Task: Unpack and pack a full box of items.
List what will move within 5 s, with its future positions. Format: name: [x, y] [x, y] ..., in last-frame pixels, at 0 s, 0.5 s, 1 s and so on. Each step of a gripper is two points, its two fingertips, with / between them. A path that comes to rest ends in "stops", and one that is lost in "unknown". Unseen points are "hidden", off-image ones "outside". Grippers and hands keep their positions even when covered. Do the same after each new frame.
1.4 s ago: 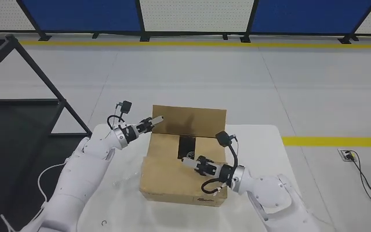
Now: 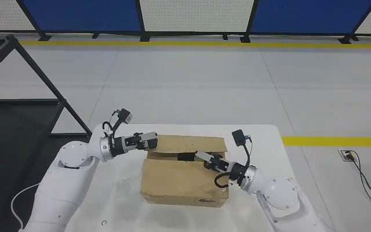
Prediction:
robot's left gripper: [156, 140]/[155, 134] [158, 144]/[159, 138] [157, 144]/[158, 138] [152, 136]/[147, 126] [136, 128]/[120, 110] [136, 128]/[119, 109] [129, 131]/[111, 114] [125, 133]/[106, 116] [124, 143]/[105, 129] [128, 173]/[109, 157] [130, 177]/[114, 158]
robot's right gripper: [197, 152]/[207, 159] [202, 149]/[210, 156] [207, 142]/[213, 153] [207, 144]/[214, 156] [203, 143]/[210, 154] [201, 148]/[207, 158] [202, 144]/[208, 158] stops

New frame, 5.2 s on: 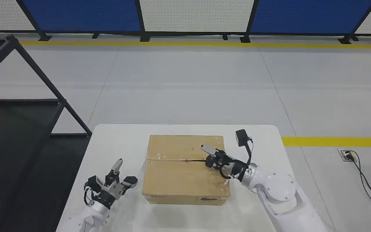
clear packing tape strip: [141, 171] [141, 171] [138, 167] [130, 160] [127, 160] [126, 159] [125, 158] [124, 158] [123, 157] [128, 155] [133, 153]
robot's left gripper: [134, 179]/[119, 159] [145, 175]/[128, 152] [141, 162]/[119, 143] [121, 155]/[92, 144] [114, 158]/[84, 153] [109, 160]/[77, 158] [107, 155]/[77, 157] [103, 155]/[76, 157] [102, 152]/[76, 157] [111, 144]/[90, 150] [131, 142]/[118, 147]
robot's right gripper: [202, 145]/[209, 159] [202, 145]/[209, 159] [202, 145]/[209, 159] [202, 144]/[208, 158] [202, 141]/[208, 156] [190, 143]/[198, 157] [181, 146]/[190, 160] [179, 146]/[188, 159] [180, 146]/[188, 160] [180, 146]/[188, 160] [184, 144]/[192, 160]

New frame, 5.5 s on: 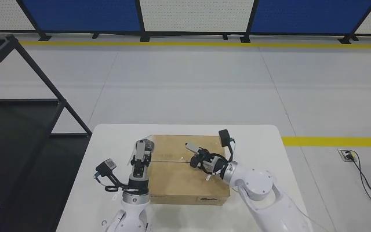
clear packing tape strip: [138, 151] [146, 150] [155, 151] [162, 149] [168, 148] [173, 147] [175, 148] [178, 149] [182, 150] [184, 151] [185, 152]
robot's left gripper: [145, 140]/[141, 143] [157, 140]/[159, 141] [167, 141]/[171, 142] [175, 141]/[182, 142] [183, 140]/[192, 140] [187, 141]/[198, 139] [189, 142]/[203, 140] [191, 145]/[206, 144] [195, 146]/[211, 147] [198, 142]/[216, 144] [197, 141]/[215, 142]
robot's right gripper: [187, 143]/[194, 160] [189, 146]/[195, 162] [194, 145]/[199, 162] [200, 146]/[203, 162] [208, 144]/[209, 161] [211, 145]/[211, 161] [215, 144]/[214, 161] [218, 143]/[216, 160] [221, 144]/[219, 160] stops

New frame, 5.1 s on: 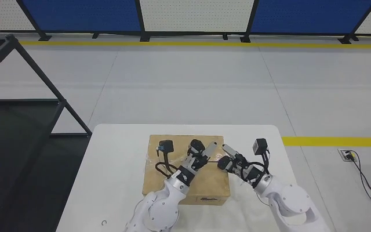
clear packing tape strip: [185, 153] [183, 155] [183, 155] [183, 155] [183, 155] [183, 155] [184, 157] [185, 159] stops
robot's left gripper: [198, 142]/[215, 144] [174, 128]/[183, 119] [156, 136]/[166, 124] [167, 140]/[175, 123] [178, 142]/[192, 129] [186, 144]/[203, 133] [192, 146]/[208, 136] [198, 153]/[216, 146] [203, 153]/[222, 145] [207, 152]/[227, 144] [190, 137]/[197, 126]
robot's right gripper: [224, 145]/[221, 162] [217, 146]/[215, 162] [217, 148]/[217, 160] [220, 144]/[218, 159] [217, 139]/[214, 156] [224, 139]/[220, 156] [225, 140]/[220, 158] [229, 141]/[222, 159] [233, 142]/[225, 160] [247, 140]/[234, 157] [244, 138]/[231, 152]

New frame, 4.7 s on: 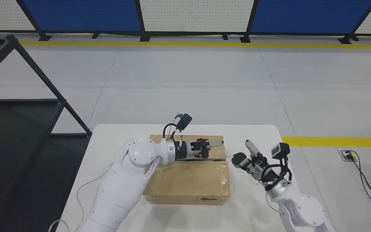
robot's left gripper: [206, 150]/[223, 141] [165, 132]/[161, 119] [137, 140]/[116, 127] [152, 145]/[141, 124] [158, 154]/[149, 132] [158, 157]/[153, 134] [156, 156]/[150, 134] [160, 158]/[154, 135] [161, 157]/[156, 135] [161, 156]/[155, 133] [153, 148]/[142, 126]
robot's right gripper: [248, 141]/[234, 157] [248, 131]/[233, 143] [226, 133]/[220, 147] [189, 139]/[192, 156] [173, 143]/[182, 160] [173, 143]/[182, 160] [166, 145]/[176, 163] [178, 141]/[185, 159] [205, 138]/[208, 159] [228, 136]/[228, 157] [206, 140]/[207, 157]

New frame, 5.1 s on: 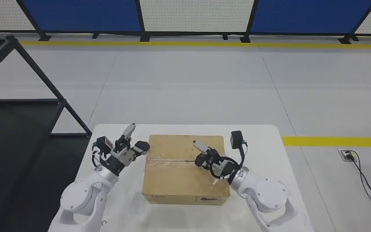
robot's left gripper: [146, 145]/[132, 123] [119, 137]/[90, 119] [125, 139]/[94, 119] stops
robot's right gripper: [195, 141]/[199, 158] [180, 151]/[181, 152] [160, 160]/[161, 160] [156, 161]/[156, 161] [165, 158]/[165, 158] [184, 157]/[184, 157] [211, 152]/[211, 152] [231, 153]/[231, 153] [229, 155]/[229, 155] [243, 137]/[245, 150] [244, 133]/[248, 159]

